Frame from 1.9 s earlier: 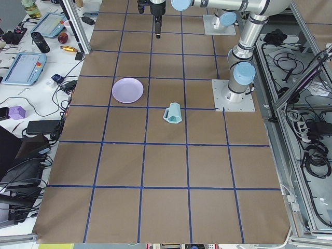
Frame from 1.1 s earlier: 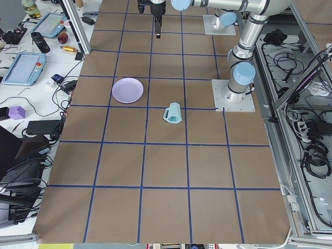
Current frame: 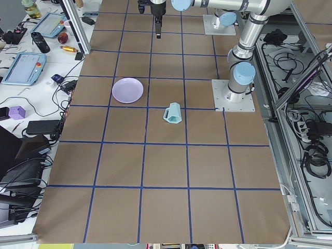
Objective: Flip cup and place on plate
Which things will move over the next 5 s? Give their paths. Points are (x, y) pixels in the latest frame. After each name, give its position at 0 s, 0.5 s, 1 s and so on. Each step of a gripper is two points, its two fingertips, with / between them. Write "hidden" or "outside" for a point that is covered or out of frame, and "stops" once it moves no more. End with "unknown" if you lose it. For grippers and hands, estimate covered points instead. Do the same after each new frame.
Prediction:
black two-finger gripper: (159, 38)/(159, 33) (158, 42)/(158, 36) (158, 49)/(157, 44) (159, 66)/(158, 61) (160, 86)/(158, 80) (161, 104)/(159, 98) (164, 117)/(162, 110) (167, 126)/(165, 117) (170, 124)/(169, 114) (171, 120)/(171, 112) (172, 116)/(172, 109)

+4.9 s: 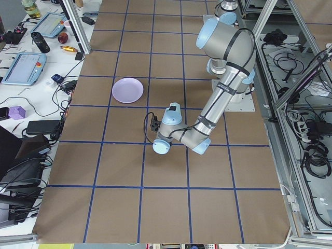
light teal faceted cup: (173, 113) hidden hidden hidden hidden hidden (139, 79) (131, 80) (123, 81) (123, 84) (123, 86)
black two-finger gripper: (172, 117)/(172, 109) (170, 113)/(170, 107) (168, 108)/(168, 104) (166, 104)/(166, 101) (157, 94)/(157, 91) (148, 83)/(148, 81) (140, 78)/(140, 75) (133, 78)/(133, 76) (125, 77)/(126, 76) (125, 80)/(128, 78) (125, 78)/(131, 76)

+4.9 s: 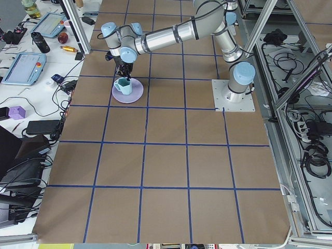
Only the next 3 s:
black two-finger gripper: (125, 81)/(129, 80) (127, 71)/(135, 66) (134, 60)/(143, 51) (149, 46)/(155, 36) (159, 42)/(162, 33) (166, 43)/(167, 37) (168, 44)/(169, 39)

